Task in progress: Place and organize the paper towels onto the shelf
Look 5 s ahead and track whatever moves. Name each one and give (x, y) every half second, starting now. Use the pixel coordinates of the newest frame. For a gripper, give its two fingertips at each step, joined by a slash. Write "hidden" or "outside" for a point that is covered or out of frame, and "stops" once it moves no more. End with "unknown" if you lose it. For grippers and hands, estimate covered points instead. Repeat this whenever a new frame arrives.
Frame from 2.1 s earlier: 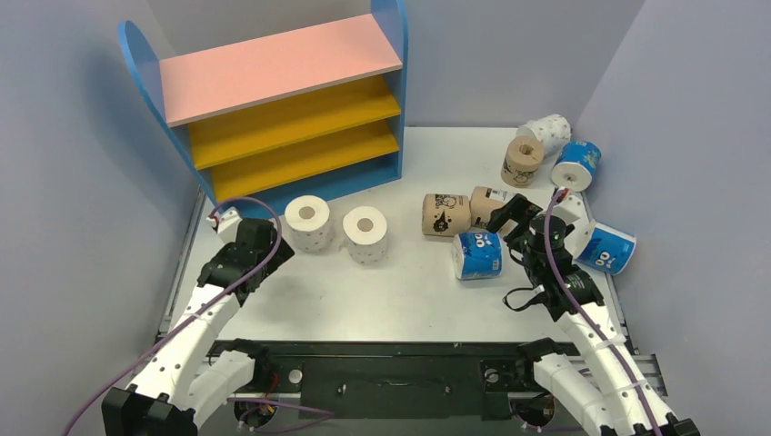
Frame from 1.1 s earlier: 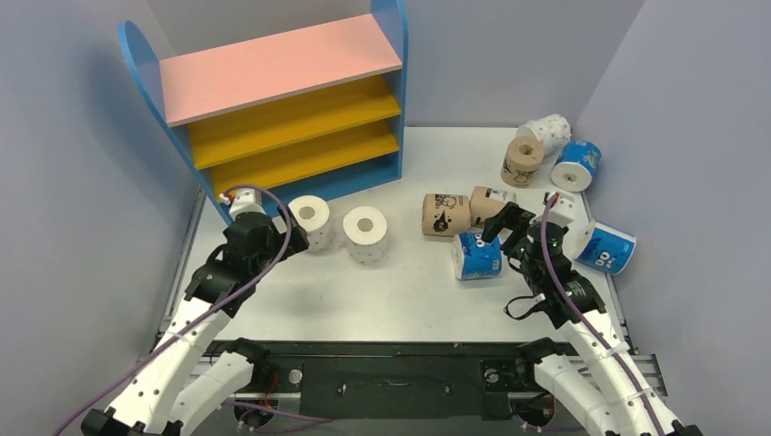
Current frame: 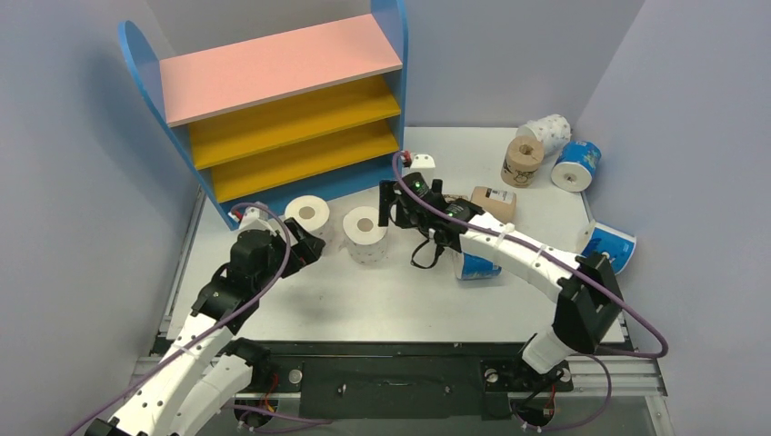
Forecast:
white dotted paper roll: (365, 234) (365, 234) (365, 234) (365, 234) (366, 234) (371, 234) (380, 225) (385, 189) (389, 140) (387, 128) (383, 118)
robot's left gripper: (297, 256)/(324, 242) (293, 258)/(320, 244) (292, 262)/(320, 248) (293, 263)/(321, 250) (293, 264)/(321, 251) (293, 264)/(320, 250) (290, 260)/(318, 246) (288, 240)/(317, 227) (298, 211)/(325, 198) (306, 173)/(335, 167) (318, 148)/(350, 155)
robot's right gripper: (381, 212)/(412, 211) (371, 220)/(400, 218) (364, 224)/(390, 222) (368, 225)/(387, 223) (370, 226)/(383, 224) (378, 226)/(387, 225) (388, 218)/(397, 217) (393, 175)/(402, 175) (402, 133)/(412, 134) (401, 119)/(411, 121) (398, 111)/(407, 114)

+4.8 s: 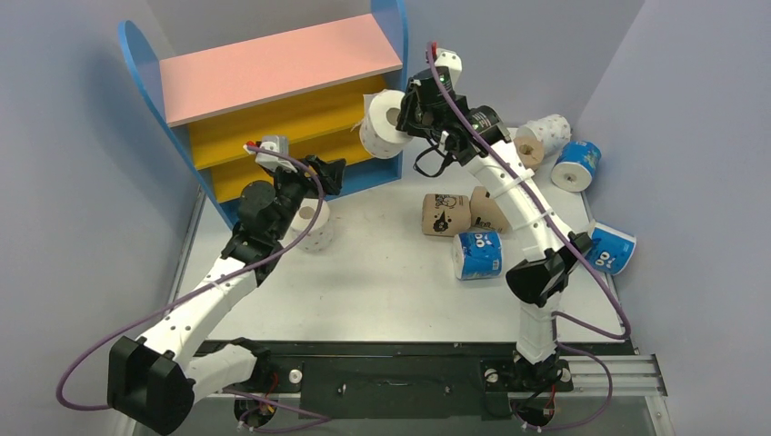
white dotted paper roll: (385, 124) (381, 111) (377, 119) (376, 120) (378, 116) (378, 114) (376, 107) stops
robot's left gripper: (313, 158)/(344, 158) (325, 142)/(358, 153) (339, 137)/(370, 151) (350, 126)/(380, 141) (358, 127)/(388, 144) (359, 122)/(390, 138) (356, 113)/(389, 125) stops
robot's right gripper: (398, 117)/(408, 120) (396, 106)/(405, 109) (390, 116)/(399, 119) (389, 115)/(398, 118) (389, 113)/(399, 117) (384, 107)/(398, 113) (379, 100)/(398, 109) (378, 99)/(400, 110) (387, 104)/(410, 116) (399, 102)/(422, 115) (391, 95)/(412, 107)

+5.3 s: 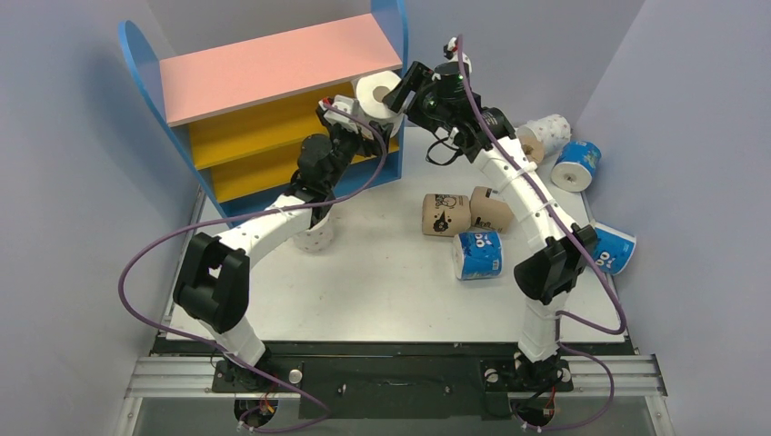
robot's left gripper: (359, 112)/(392, 122) (358, 114)/(391, 125) (359, 113)/(392, 124) (354, 99)/(390, 108) (355, 89)/(392, 98) (354, 85)/(390, 94) (346, 83)/(381, 90) (343, 92)/(377, 103) (359, 116)/(382, 124) (365, 124)/(387, 131) (349, 113)/(378, 120)
robot's right gripper: (384, 98)/(404, 111) (384, 98)/(401, 109) (382, 96)/(399, 108) (381, 93)/(398, 107) (385, 91)/(402, 105) (406, 100)/(422, 115) (430, 149)/(445, 161) (448, 173)/(465, 182) (457, 210)/(475, 217) (466, 226)/(485, 233) (471, 230)/(490, 237)

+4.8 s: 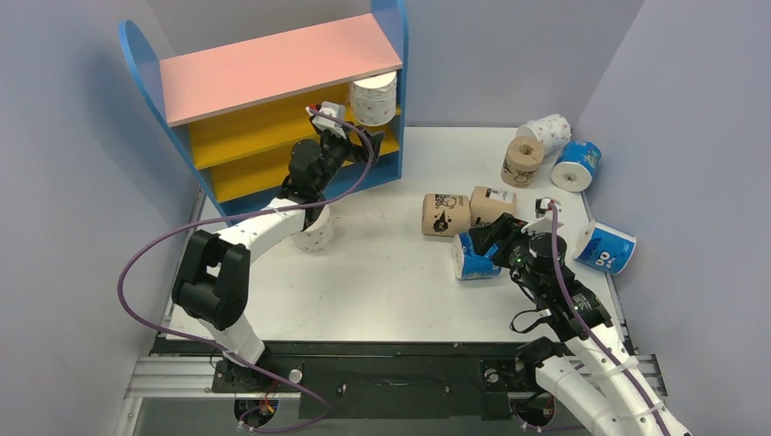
white dotted paper roll: (373, 98) (373, 98) (375, 95) (374, 91) (371, 87) stops
robot's left gripper: (356, 122)/(384, 130) (347, 104)/(379, 110) (354, 98)/(386, 105) (352, 93)/(385, 98) (351, 89)/(384, 92) (351, 86)/(384, 89) (351, 93)/(386, 98) (334, 140)/(373, 144) (268, 213)/(306, 201) (252, 252)/(288, 237) (244, 267)/(278, 249)
robot's right gripper: (470, 230)/(489, 237) (470, 231)/(490, 238) (472, 232)/(492, 239) (473, 232)/(494, 239) (472, 233)/(493, 240) (472, 233)/(492, 240) (471, 234)/(491, 240) (460, 233)/(486, 238) (393, 230)/(425, 229) (341, 211)/(370, 214) (312, 205)/(340, 206)

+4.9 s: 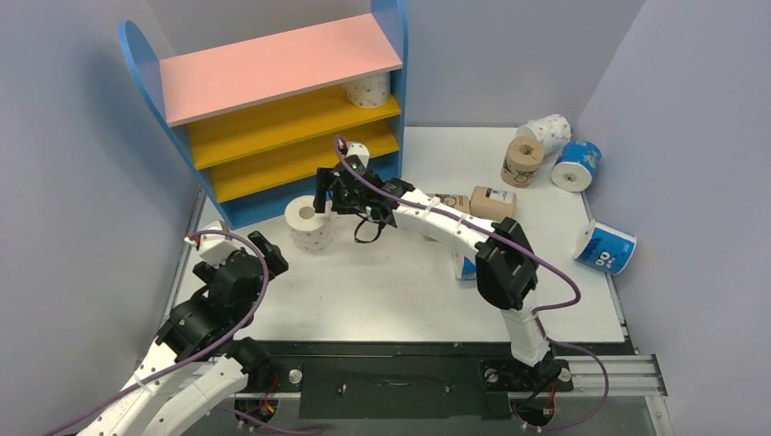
white dotted paper roll: (310, 223) (310, 223) (310, 223) (324, 228) (349, 238) (366, 245) stops
robot's left gripper: (244, 266)/(278, 248) (249, 270)/(283, 253) (253, 272)/(286, 256) (256, 273)/(288, 255) (265, 273)/(296, 254) (280, 271)/(310, 251) (292, 264)/(319, 244) (319, 267)/(345, 245) (335, 261)/(362, 241) (341, 255)/(367, 238) (346, 252)/(364, 241)
robot's right gripper: (313, 204)/(341, 205) (311, 212)/(338, 211) (308, 215)/(334, 214) (313, 213)/(326, 212) (345, 222)/(354, 222) (372, 236)/(382, 235) (376, 219)/(405, 220) (403, 220)/(432, 226) (409, 226)/(436, 232) (411, 230)/(438, 235) (412, 232)/(439, 236)

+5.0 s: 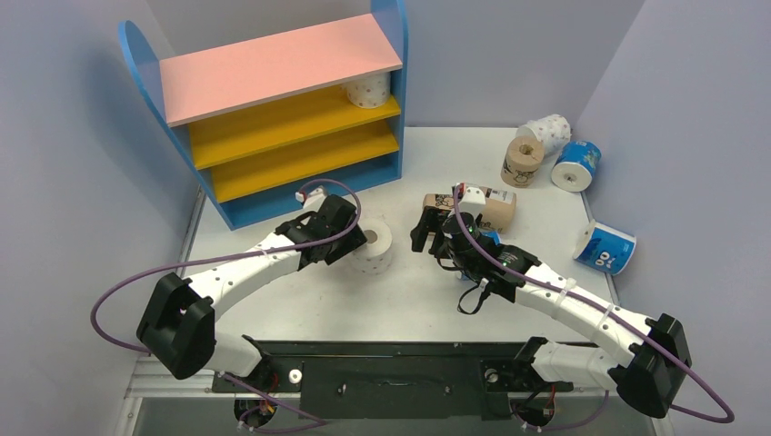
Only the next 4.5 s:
white dotted paper roll: (370, 246) (366, 247) (356, 219) (341, 162) (335, 133) (334, 129) (337, 135) (333, 129) stops
robot's left gripper: (346, 251)/(363, 241) (352, 247)/(360, 242) (340, 220)/(348, 214) (316, 165)/(322, 157) (314, 137)/(319, 128) (310, 129)/(316, 120) (312, 132)/(318, 124) (314, 137)/(320, 129) (310, 129)/(317, 121) (311, 127)/(318, 119)
robot's right gripper: (412, 232)/(439, 236) (412, 232)/(439, 235) (402, 228)/(427, 225) (390, 210)/(416, 205) (366, 209)/(391, 202) (360, 202)/(384, 194) (366, 197)/(391, 190) (382, 206)/(406, 200) (391, 209)/(415, 203) (396, 210)/(421, 204)

